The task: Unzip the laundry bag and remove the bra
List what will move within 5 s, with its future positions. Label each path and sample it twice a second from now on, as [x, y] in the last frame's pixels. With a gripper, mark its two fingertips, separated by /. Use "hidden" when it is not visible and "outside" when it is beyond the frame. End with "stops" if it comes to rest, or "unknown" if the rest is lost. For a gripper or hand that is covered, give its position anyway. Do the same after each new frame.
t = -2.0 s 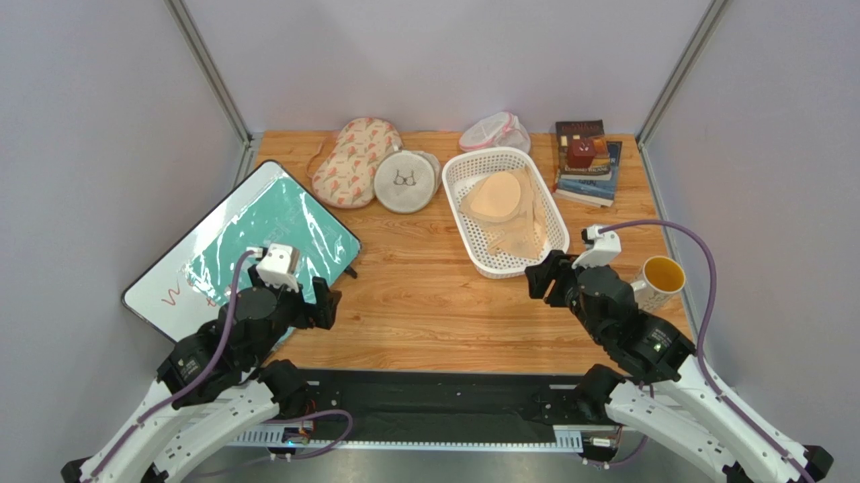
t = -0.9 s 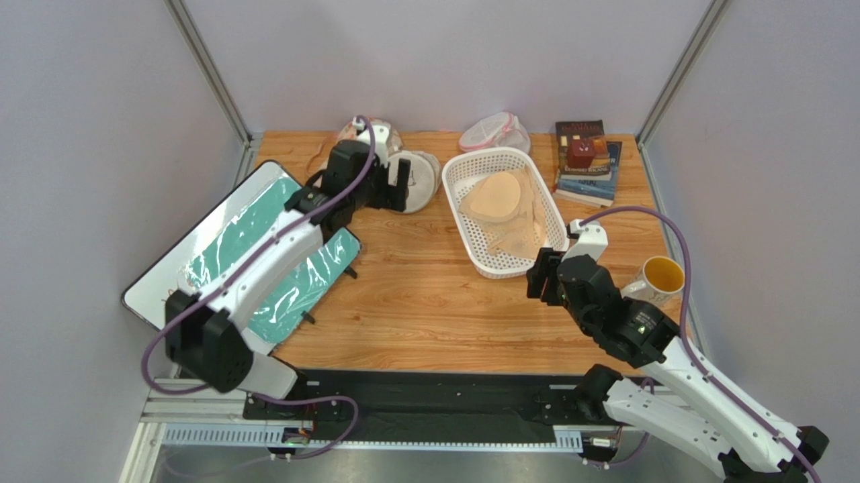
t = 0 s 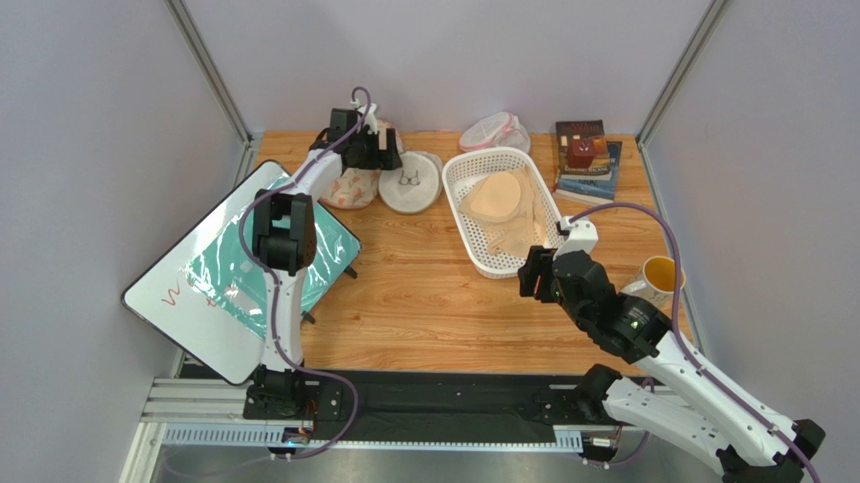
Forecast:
round white mesh laundry bag: [410, 182] [412, 185] [407, 178] [409, 227] [410, 282] [414, 313] [423, 333] [422, 335] stops
robot's left gripper: [376, 164]/[402, 164] [392, 179]/[399, 179] [388, 165]/[388, 165] [387, 198]/[387, 198] [383, 285]/[383, 285] [395, 310]/[395, 310] [405, 330]/[405, 330] [404, 335]/[404, 335] [405, 337]/[405, 337] [404, 337]/[406, 338] [405, 285]/[425, 303]
robot's right gripper: [520, 271]/[548, 270] [518, 270]/[545, 269] [516, 270]/[543, 270] [503, 277]/[529, 274] [481, 288]/[502, 284] [463, 311]/[479, 300] [450, 307]/[464, 293] [442, 314]/[454, 297] [435, 324]/[445, 307] [435, 328]/[435, 328] [438, 327]/[438, 327]

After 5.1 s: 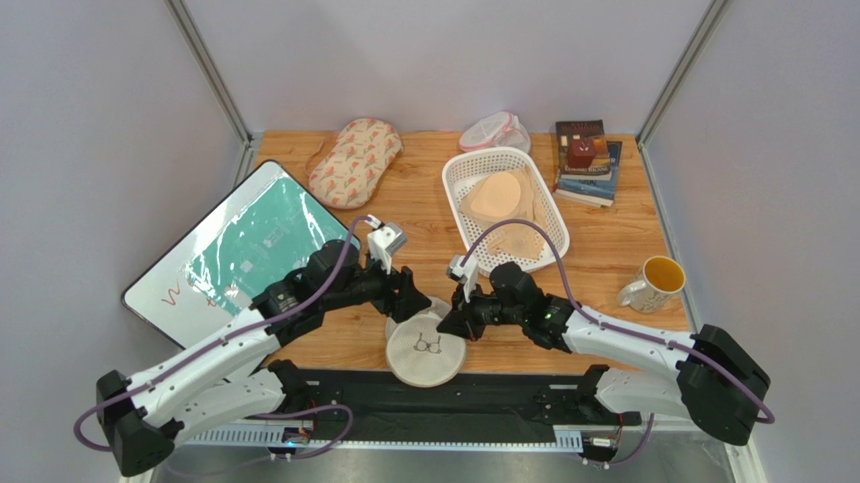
robot's left gripper: [411, 284]/[430, 302] [429, 291]/[441, 304] [435, 294]/[444, 303] [435, 298]/[443, 306] [436, 300]/[443, 308] [439, 305]/[439, 305] [431, 299]/[431, 299] [424, 293]/[424, 293] [413, 293]/[413, 293] [411, 299]/[411, 299] [418, 306]/[418, 306]
robot's right gripper: [438, 327]/[438, 327] [438, 325]/[438, 324] [439, 325]/[439, 325] [440, 325]/[440, 324] [440, 324]/[440, 324] [442, 323]/[442, 323] [444, 318]/[444, 318] [447, 312]/[447, 312] [451, 309]/[451, 309] [456, 319]/[472, 306] [438, 307]/[452, 286]

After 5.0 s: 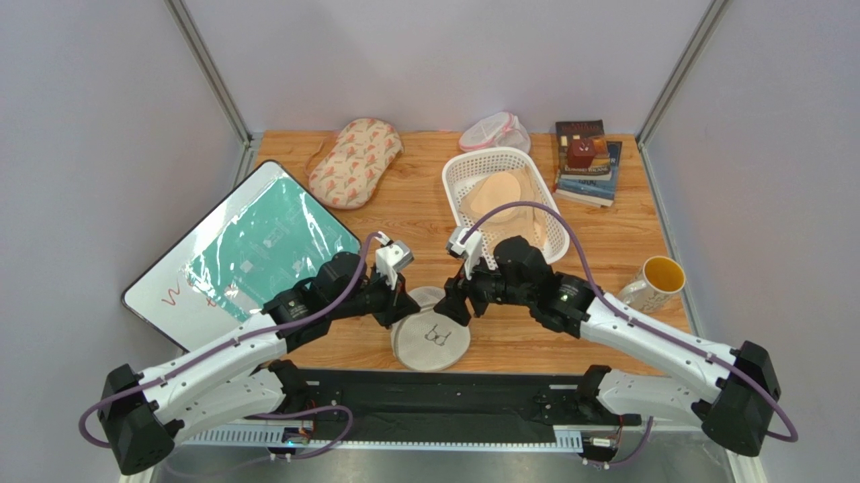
robot's left gripper: [419, 307]/[419, 307] [422, 310]/[422, 310] [418, 301]/[418, 301] [410, 293]/[410, 293] [401, 294]/[401, 294] [400, 296]/[400, 296] [407, 306]/[407, 306] [413, 311]/[413, 311] [416, 312]/[416, 312] [404, 294]/[404, 294] [397, 294]/[397, 294]
robot's right gripper: [435, 308]/[447, 287] [427, 316]/[434, 295] [431, 308]/[431, 308] [446, 302]/[446, 302] [454, 296]/[454, 296] [450, 308]/[470, 288] [431, 307]/[448, 273] [420, 323]/[429, 289] [420, 316]/[422, 306] [429, 304]/[429, 304] [444, 296]/[444, 296]

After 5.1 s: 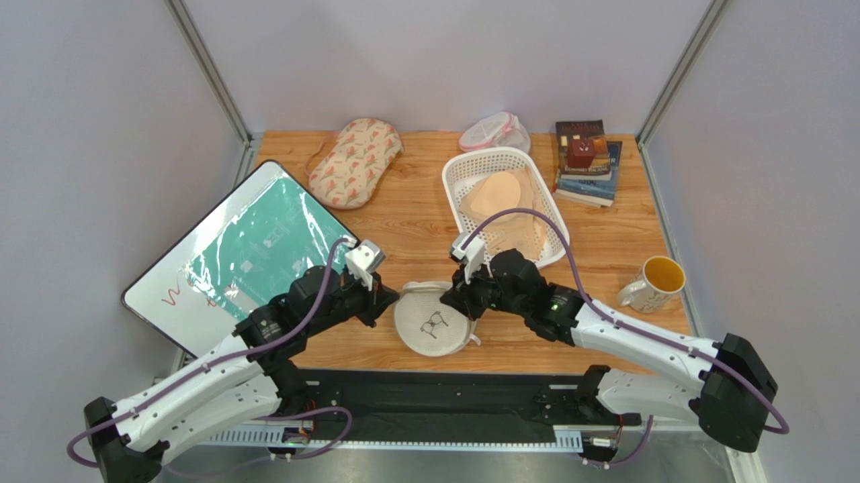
round white mesh laundry bag: [434, 319] [436, 321] [438, 323] [443, 329] [446, 334] [441, 335] [435, 330] stops
robot's left gripper: [397, 293]/[397, 293] [403, 293]/[403, 293] [407, 303]/[407, 303] [414, 307]/[414, 307] [412, 307]/[412, 307] [410, 304]/[410, 304] [401, 301]/[401, 301] [393, 299]/[393, 299] [395, 302]/[395, 302] [402, 305]/[402, 305] [405, 305]/[405, 305]
robot's right gripper: [444, 296]/[444, 296] [448, 298]/[448, 298] [443, 317]/[458, 294] [425, 304]/[439, 276] [425, 315]/[434, 290] [427, 310]/[431, 300] [433, 302]/[433, 302] [445, 300]/[445, 300] [448, 315]/[465, 290] [427, 310]/[442, 279] [418, 320]/[429, 289]

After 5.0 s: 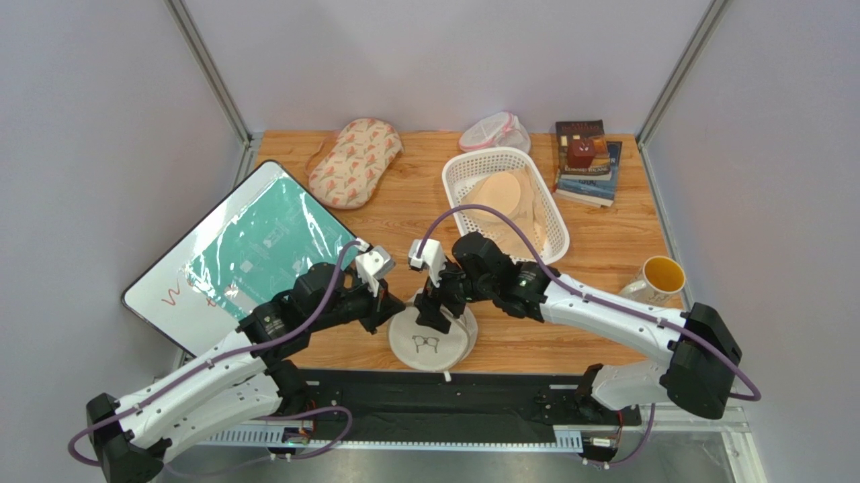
round white mesh laundry bag: [433, 331] [431, 330] [433, 320] [441, 311] [450, 313] [453, 323] [454, 322] [455, 326] stops
robot's left gripper: [405, 305]/[405, 305] [403, 303]/[403, 303] [396, 297]/[396, 297] [391, 295]/[391, 295] [383, 298]/[383, 298] [399, 305]/[401, 306] [395, 293]/[416, 308] [395, 277]/[418, 290] [414, 283]/[433, 295] [417, 295]/[437, 305] [426, 303]/[436, 307]
robot's right gripper: [418, 320]/[429, 289] [418, 304]/[419, 300] [423, 299]/[423, 299] [436, 292]/[436, 292] [448, 297]/[459, 285] [451, 308]/[472, 284] [448, 294]/[471, 271] [446, 334]/[467, 317] [449, 340]/[471, 325] [465, 301]/[496, 290] [472, 302]/[501, 294]

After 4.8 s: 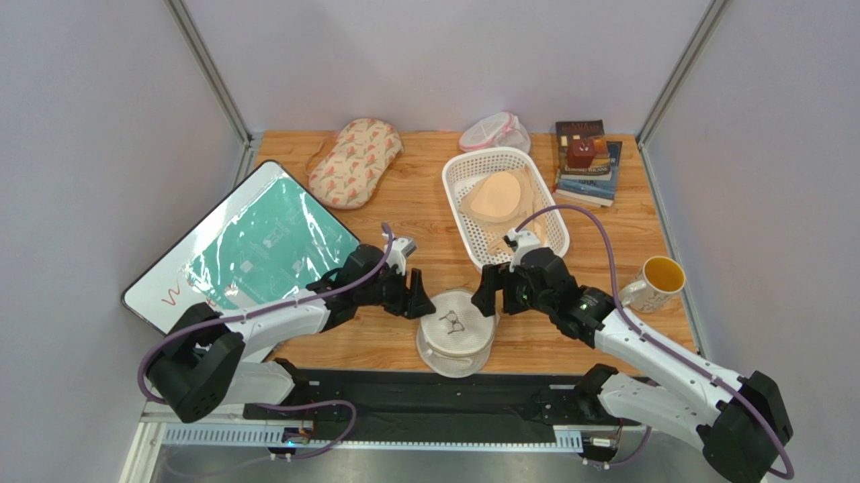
robot's left gripper: [419, 303]/[435, 309] [428, 302]/[441, 307] [436, 309]/[438, 310] [429, 303]/[429, 303] [425, 311]/[425, 311] [417, 300]/[428, 316] [450, 270]/[465, 288] [453, 278]/[469, 293] [464, 287]/[464, 287] [458, 280]/[458, 280] [449, 279]/[469, 290]
robot's right gripper: [472, 300]/[502, 292] [471, 301]/[500, 293] [471, 300]/[499, 291] [469, 305]/[493, 290] [460, 309]/[471, 295] [464, 312]/[464, 311] stops

